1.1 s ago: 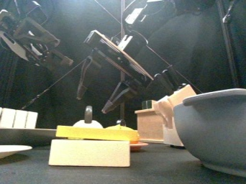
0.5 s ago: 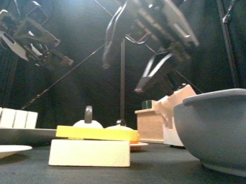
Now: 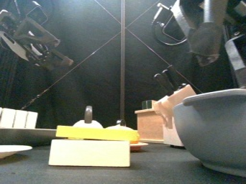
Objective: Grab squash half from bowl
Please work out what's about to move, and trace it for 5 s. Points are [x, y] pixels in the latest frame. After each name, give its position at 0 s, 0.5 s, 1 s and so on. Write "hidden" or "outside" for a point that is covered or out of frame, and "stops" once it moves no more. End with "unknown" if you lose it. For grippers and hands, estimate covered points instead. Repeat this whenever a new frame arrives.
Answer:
gray mixing bowl: [227, 131] [228, 131] [231, 130] [233, 125] [236, 130] [236, 131] [236, 131] [236, 131] [238, 131] [240, 132] [241, 132]

